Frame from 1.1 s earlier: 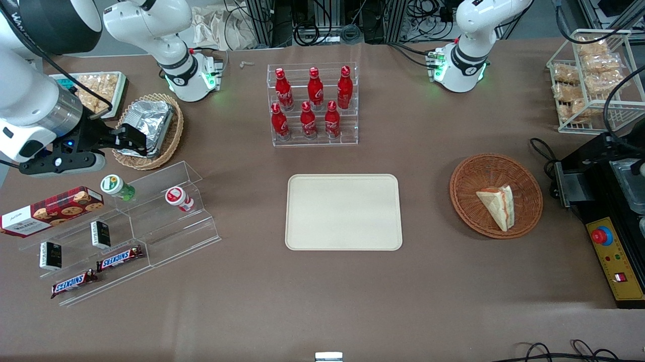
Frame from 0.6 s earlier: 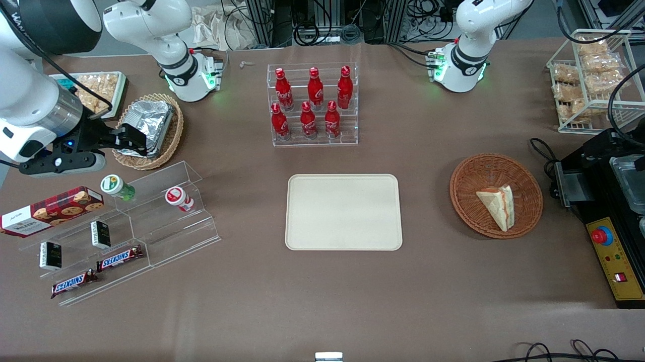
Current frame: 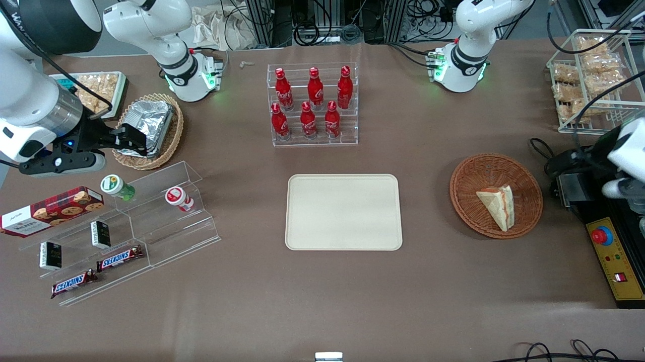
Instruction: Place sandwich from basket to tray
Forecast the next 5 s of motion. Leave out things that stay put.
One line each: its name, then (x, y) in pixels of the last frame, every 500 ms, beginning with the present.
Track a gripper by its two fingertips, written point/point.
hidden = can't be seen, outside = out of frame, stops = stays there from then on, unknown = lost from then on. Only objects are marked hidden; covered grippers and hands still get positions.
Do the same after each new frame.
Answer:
wrapped triangular sandwich: (498, 206) (498, 206) (498, 206) (498, 206) (498, 206) (498, 206) (497, 206) (504, 203) (525, 177) (490, 174) (432, 194)
gripper: (548, 177)/(588, 176) (516, 191)/(548, 182) (503, 204)/(528, 193) (499, 205)/(523, 194) (494, 207)/(516, 197) (488, 209)/(509, 199) (491, 208)/(502, 204) (500, 203)/(508, 199) (525, 175)/(532, 172) (488, 164)/(496, 163) (423, 190)/(429, 190)

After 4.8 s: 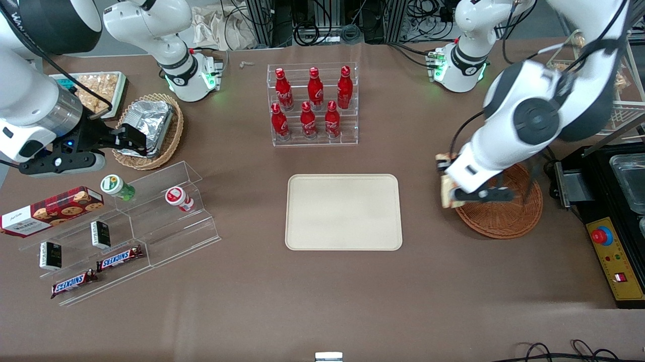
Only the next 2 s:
wrapped triangular sandwich: (450, 181) (406, 211) (392, 214) (383, 215) (383, 214)
gripper: (449, 175)/(456, 175) (404, 202)/(411, 202) (388, 208)/(393, 209) (377, 209)/(390, 211) (375, 224)/(404, 221)

